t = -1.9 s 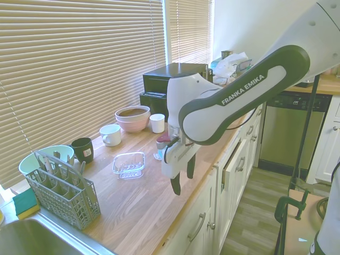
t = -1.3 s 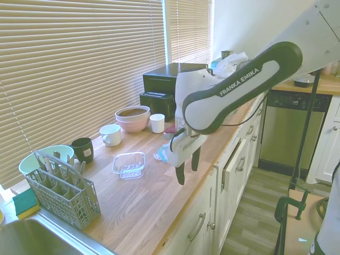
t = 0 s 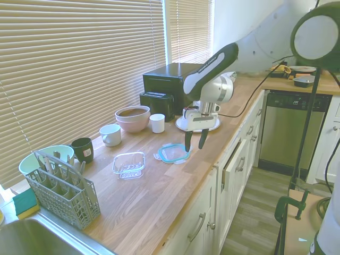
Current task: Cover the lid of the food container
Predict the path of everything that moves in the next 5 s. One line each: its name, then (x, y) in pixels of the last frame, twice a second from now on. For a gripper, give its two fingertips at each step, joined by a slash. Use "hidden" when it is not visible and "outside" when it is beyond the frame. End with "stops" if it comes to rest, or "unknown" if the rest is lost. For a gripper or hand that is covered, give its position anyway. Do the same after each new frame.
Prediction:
clear lid with blue rim: (173, 154) (173, 154) (173, 154) (172, 155) (169, 156) (168, 156) (169, 158) (169, 157) (168, 148) (171, 136) (160, 129)
gripper: (199, 148)/(188, 151) (196, 149)/(184, 151) (189, 148)/(177, 149) (188, 148)/(177, 150) (186, 151)/(177, 151) (184, 152)/(181, 152) (181, 153)/(181, 153) (181, 146)/(181, 146) (177, 133)/(177, 133) (171, 120)/(171, 120) (159, 110)/(159, 110)

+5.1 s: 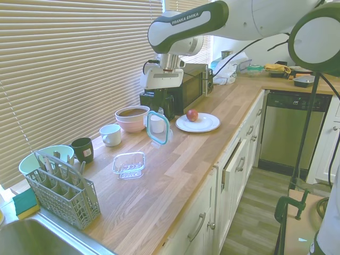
clear lid with blue rim: (158, 128) (158, 141) (157, 148) (158, 149) (157, 146) (151, 146) (151, 146) (147, 145) (142, 143) (138, 144) (135, 147)
gripper: (158, 110)/(158, 110) (157, 121)/(157, 121) (155, 127)/(155, 127) (163, 130)/(163, 130) (154, 125)/(154, 125) (151, 126)/(151, 126) (152, 127)/(152, 127) (149, 126)/(149, 126) (139, 124)/(139, 124) (129, 128)/(129, 128) (123, 133)/(123, 133)

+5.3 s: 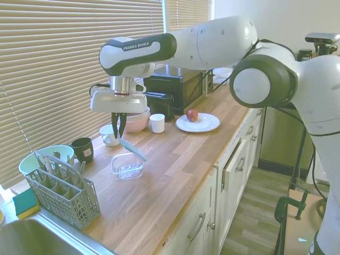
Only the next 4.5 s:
clear lid with blue rim: (132, 150) (129, 152) (125, 155) (122, 158) (122, 160) stops
gripper: (119, 135)/(119, 135) (111, 140)/(111, 140) (106, 147)/(106, 147) (102, 153)/(102, 153) (101, 156)/(101, 156) (101, 156)/(99, 156) (105, 154)/(93, 156) (116, 139)/(97, 142) (135, 125)/(117, 129) (150, 127)/(134, 134)

